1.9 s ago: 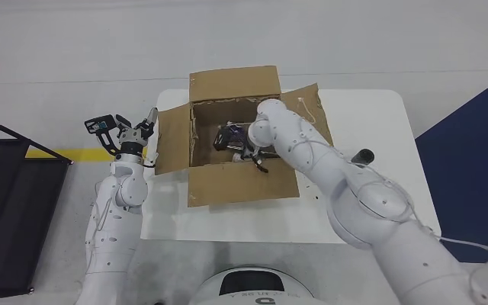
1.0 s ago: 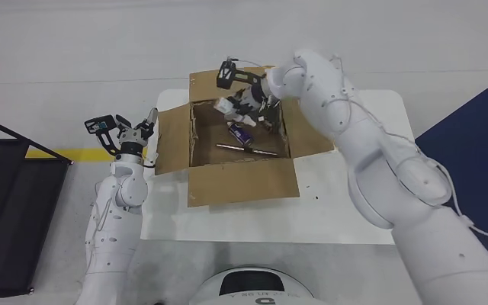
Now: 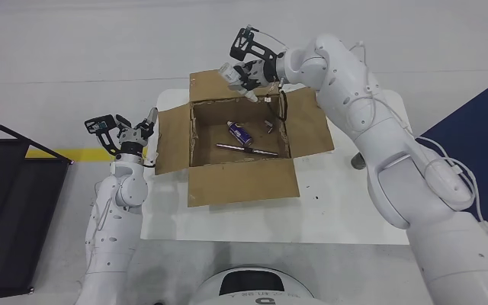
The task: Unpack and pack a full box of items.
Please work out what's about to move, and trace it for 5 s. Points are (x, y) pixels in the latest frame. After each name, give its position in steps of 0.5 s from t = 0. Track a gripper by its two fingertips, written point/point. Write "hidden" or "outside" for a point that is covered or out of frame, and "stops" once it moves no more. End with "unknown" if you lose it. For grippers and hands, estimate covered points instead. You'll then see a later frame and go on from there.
white squeeze bottle: (236, 81) (260, 59) (364, 60) (403, 120) (390, 161) (380, 173) (369, 172) stops
robot's right gripper: (230, 82)/(233, 75) (253, 56)/(256, 51) (357, 54)/(358, 52) (400, 114)/(399, 114) (387, 153)/(388, 156) (377, 166)/(379, 170) (373, 154)/(384, 173) (368, 148)/(381, 169) (382, 92)/(400, 101) (271, 99)/(290, 70) (257, 129)/(274, 94)

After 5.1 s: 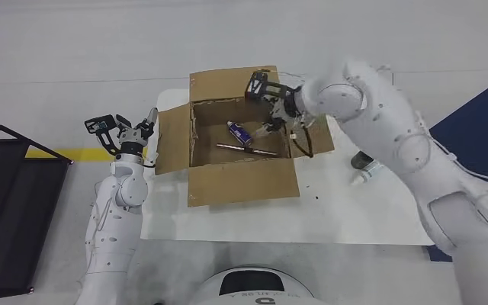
metal rod with dark band: (247, 150) (247, 150) (247, 150) (247, 150) (247, 152) (244, 143) (238, 157) (236, 161) (238, 159) stops
robot's right gripper: (254, 137)/(268, 101) (244, 148)/(248, 130) (245, 158)/(248, 142) (246, 157)/(249, 145) (245, 154)/(246, 151) (237, 137)/(237, 137) (242, 143)/(242, 143) (232, 158)/(236, 142) (236, 172)/(238, 155) (242, 157)/(245, 144) (236, 163)/(240, 147)

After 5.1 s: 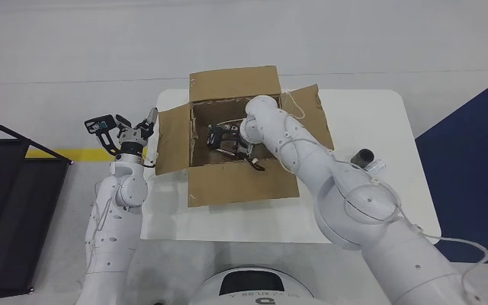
metal rod with dark band: (240, 156) (241, 156) (241, 152) (241, 148) (242, 144) (242, 144) (242, 144) (242, 144) (241, 148) stops
robot's right gripper: (236, 164)/(239, 148) (243, 160)/(245, 150) (246, 147)/(246, 147) (240, 155)/(244, 143) (238, 148)/(242, 136) (241, 153)/(244, 142) (235, 156)/(242, 127) (233, 153)/(247, 121) (241, 147)/(250, 132) (238, 142)/(248, 127) (242, 140)/(248, 132)

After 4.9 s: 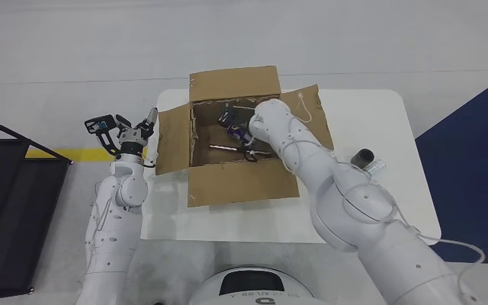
blue spray can: (239, 134) (236, 129) (230, 114) (230, 108) (264, 83) (366, 109) (380, 127) (393, 144) (398, 152) (397, 154) (395, 154)
robot's right gripper: (242, 142)/(249, 132) (242, 136)/(247, 127) (235, 123)/(239, 113) (235, 116)/(238, 106) (264, 93)/(269, 84) (357, 117)/(368, 111) (363, 125)/(375, 121) (400, 151)/(412, 146) (398, 156)/(409, 151) (396, 162)/(405, 156) (390, 165)/(409, 153)

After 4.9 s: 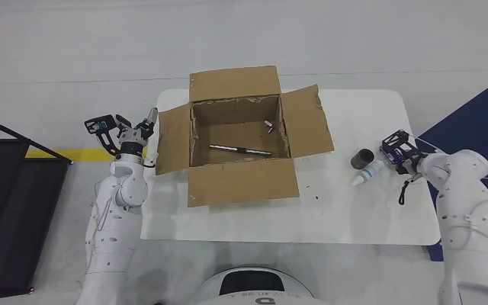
robot's left gripper: (120, 117)/(157, 109) (120, 117)/(157, 109) (120, 117)/(157, 109) (120, 117)/(157, 109) (115, 116)/(154, 108) (122, 114)/(161, 108) (123, 111)/(163, 105) (132, 94)/(174, 91) (153, 92)/(194, 99) (151, 97)/(193, 105) (140, 97)/(183, 102)
robot's right gripper: (391, 165)/(408, 154) (389, 166)/(411, 153) (390, 166)/(429, 146) (385, 144)/(421, 132) (373, 141)/(399, 128) (353, 143)/(365, 119) (323, 137)/(325, 117) (322, 134)/(323, 117) (330, 134)/(328, 120) (334, 124)/(335, 112) (319, 123)/(328, 116)

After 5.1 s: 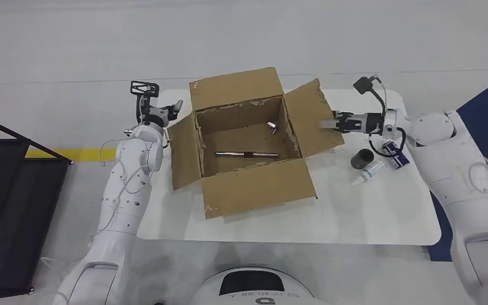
small metal elbow fitting: (273, 127) (276, 132) (280, 141) (282, 142) (282, 142) hidden hidden hidden hidden hidden hidden
robot's right gripper: (318, 123)/(325, 118) (321, 137)/(321, 137) (327, 153)/(327, 153) (351, 132)/(350, 117) (339, 132)/(343, 111) (273, 155)/(291, 119) (267, 161)/(285, 124) (249, 167)/(258, 143) (245, 167)/(250, 154) (248, 167)/(252, 156) (253, 162)/(253, 162)

